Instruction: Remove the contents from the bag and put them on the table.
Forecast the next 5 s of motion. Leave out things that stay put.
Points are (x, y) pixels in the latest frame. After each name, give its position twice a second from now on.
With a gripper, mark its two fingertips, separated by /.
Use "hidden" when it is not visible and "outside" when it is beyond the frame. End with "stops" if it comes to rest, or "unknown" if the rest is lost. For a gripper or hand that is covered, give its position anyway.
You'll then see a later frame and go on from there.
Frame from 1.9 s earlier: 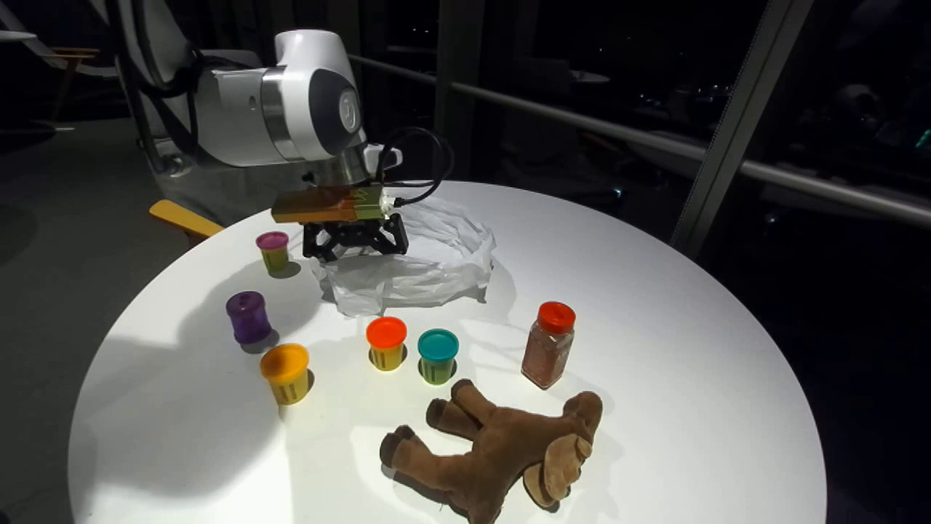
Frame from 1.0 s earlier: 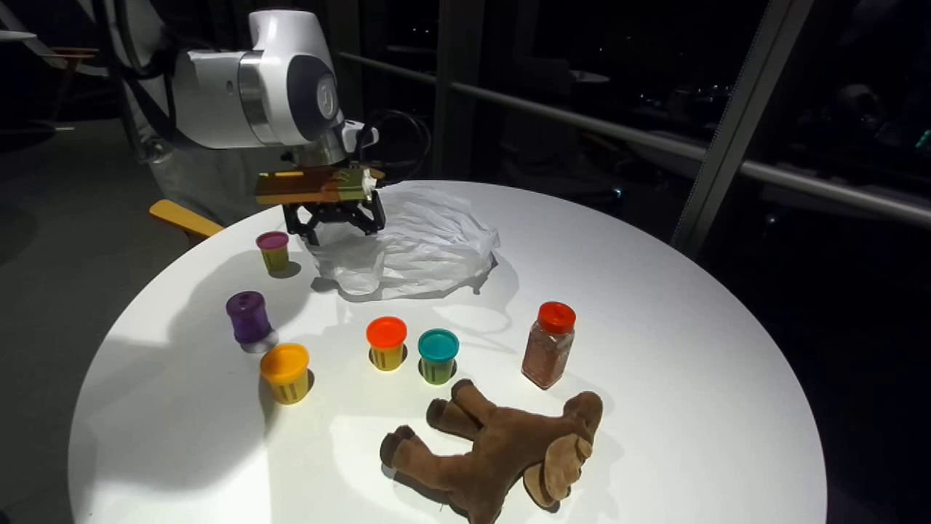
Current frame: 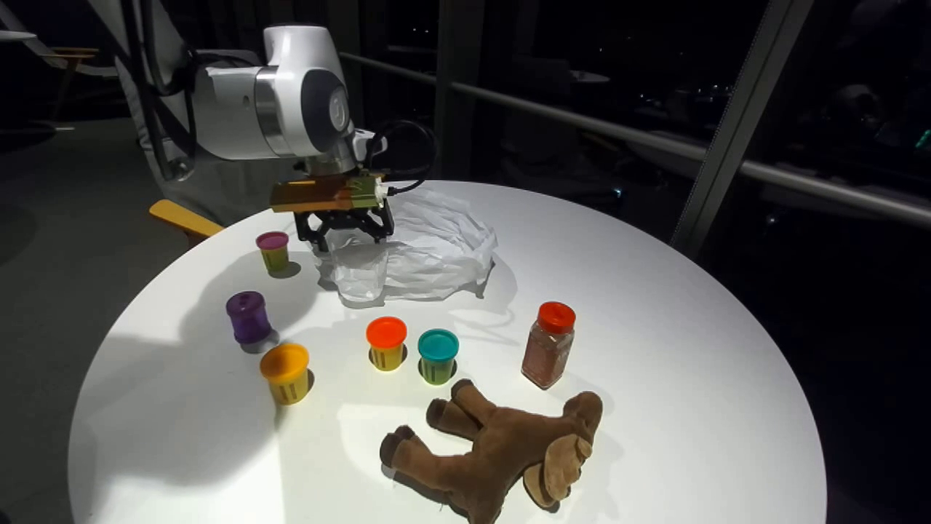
white plastic bag: (407, 249) (410, 250) (413, 251) (423, 250) (439, 243) (460, 236) (461, 243) (446, 260) (428, 279) stops
small white box: hidden hidden hidden hidden hidden (415, 192) (419, 196) (407, 221) (391, 253) (396, 260) (399, 263)
gripper: (378, 254)/(329, 258) (381, 258)/(332, 263) (376, 262)/(345, 264) (384, 252)/(354, 255) (410, 214)/(381, 216) (438, 197)/(411, 204) (448, 179)/(426, 198) (384, 231)/(362, 248) (396, 246)/(372, 253) (406, 242)/(369, 249) (419, 237)/(382, 240)

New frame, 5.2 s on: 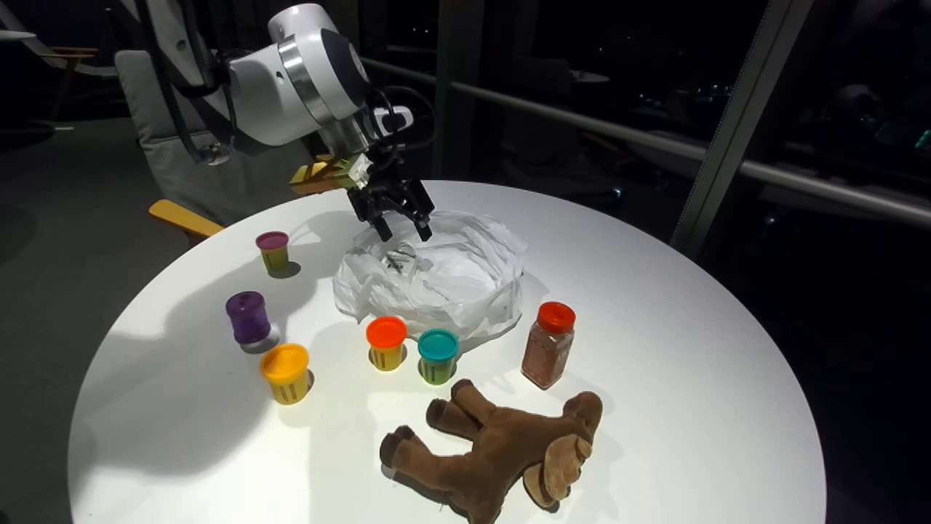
small white box: (400, 263) (400, 263) (400, 264) (400, 265) (401, 266) (401, 267) (405, 268) (417, 267) (436, 235) (387, 213) (346, 220)
gripper: (427, 238)/(390, 239) (429, 235)/(391, 234) (426, 244)/(386, 242) (435, 244)/(395, 243) (427, 253)/(387, 252) (424, 252)/(386, 251) (423, 258)/(398, 257) (433, 258)/(408, 258) (465, 216)/(441, 219) (422, 192)/(397, 197) (337, 203)/(310, 203)

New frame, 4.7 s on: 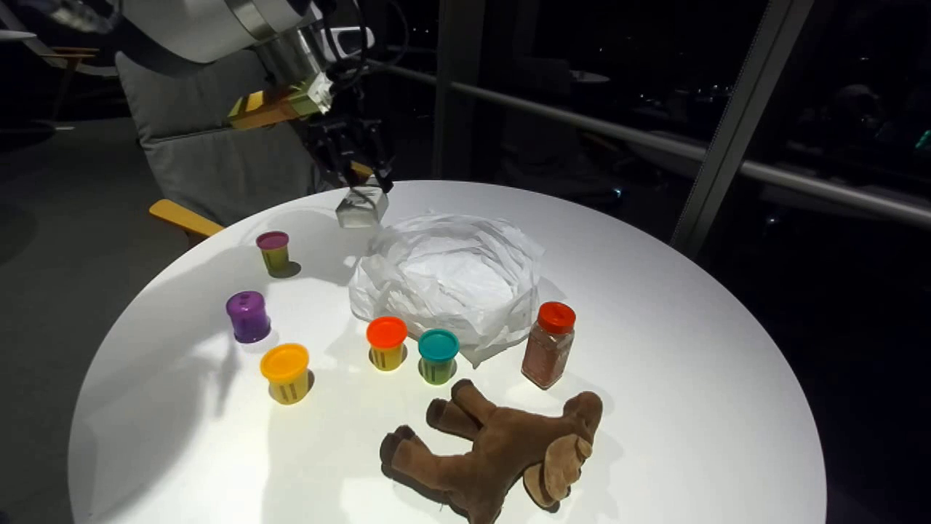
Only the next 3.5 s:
small white box: (362, 208) (338, 226) (314, 244) (299, 262) (299, 280) stops
gripper: (389, 189)/(363, 193) (320, 215)/(292, 215) (307, 227)/(279, 225) (318, 246)/(292, 244) (342, 246)/(301, 240) (385, 191)/(338, 189) (410, 210)/(356, 202) (375, 181)/(316, 176)

